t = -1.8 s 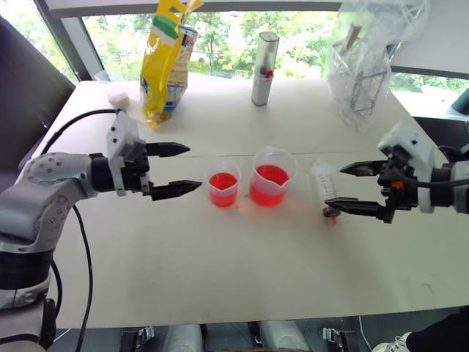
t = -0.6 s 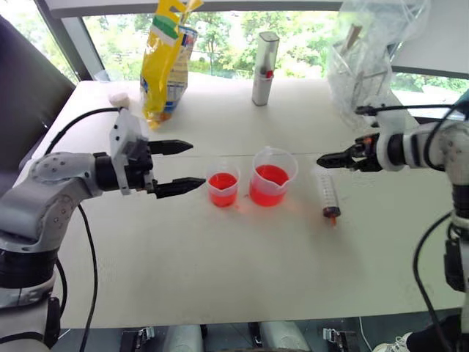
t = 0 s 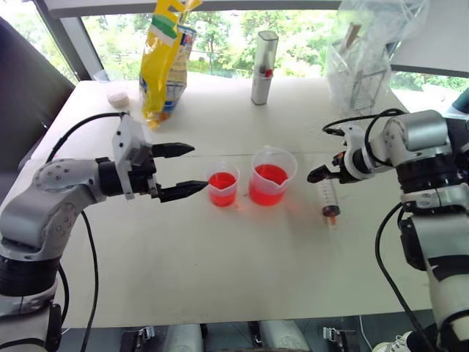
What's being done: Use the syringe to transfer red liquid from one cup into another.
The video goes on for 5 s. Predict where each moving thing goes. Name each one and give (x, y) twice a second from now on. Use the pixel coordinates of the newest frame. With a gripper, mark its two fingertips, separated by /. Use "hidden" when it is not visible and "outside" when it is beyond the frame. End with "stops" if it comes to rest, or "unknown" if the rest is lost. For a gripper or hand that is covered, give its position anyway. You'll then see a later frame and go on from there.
clear plastic syringe: (327, 191) (325, 191) (321, 144) (296, 84) (283, 117) (272, 145) (273, 145) (275, 145) (275, 143) (272, 142) (265, 143)
left gripper: (195, 148)/(209, 183) (194, 148)/(208, 182) (193, 138)/(210, 172) (205, 107)/(219, 141) (231, 96)/(246, 127) (256, 88)/(272, 117) (267, 97)/(277, 116) (277, 107)/(281, 114) (279, 105)/(283, 110) (266, 88)/(275, 101) (244, 65)/(261, 91)
right gripper: (307, 180)/(312, 173) (310, 186)/(314, 180) (306, 140)/(311, 136) (279, 81)/(302, 77) (267, 117)/(289, 111) (258, 146)/(279, 139) (259, 147)/(281, 139) (261, 147)/(282, 139) (261, 149)/(282, 141) (257, 150)/(278, 141) (251, 151)/(272, 141)

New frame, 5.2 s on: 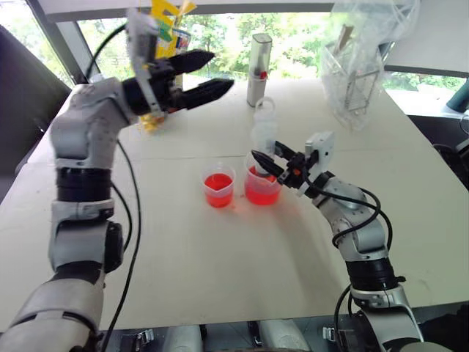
clear plastic syringe: (265, 142) (246, 109) (223, 125) (222, 133) (222, 136) (221, 141) (218, 143) (220, 138) (242, 109) (263, 79) (303, 86)
left gripper: (215, 54)/(234, 81) (183, 89)/(201, 117) (170, 96)/(189, 126) (192, 62)/(212, 91) (212, 80)/(227, 100) (217, 98)/(221, 102) (212, 101)/(217, 106) (206, 106)/(213, 113) (195, 117)/(206, 131) (183, 128)/(199, 150) (180, 137)/(198, 165)
right gripper: (251, 151)/(271, 140) (230, 123)/(253, 110) (208, 136)/(229, 123) (208, 144)/(229, 130) (208, 146)/(229, 133) (207, 151)/(227, 138) (203, 149)/(223, 135) (205, 141)/(224, 128) (227, 111)/(244, 101) (249, 80)/(264, 75) (288, 83)/(298, 79)

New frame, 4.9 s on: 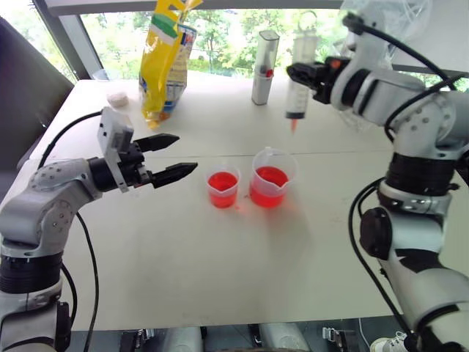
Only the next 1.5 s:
clear plastic syringe: (301, 72) (309, 142) (312, 184) (311, 184)
left gripper: (180, 137)/(198, 164) (182, 138)/(201, 166) (184, 142)/(202, 171) (184, 147)/(201, 177)
right gripper: (287, 70)/(298, 66) (294, 138)/(302, 133) (303, 174)/(317, 167) (309, 166)/(335, 156)

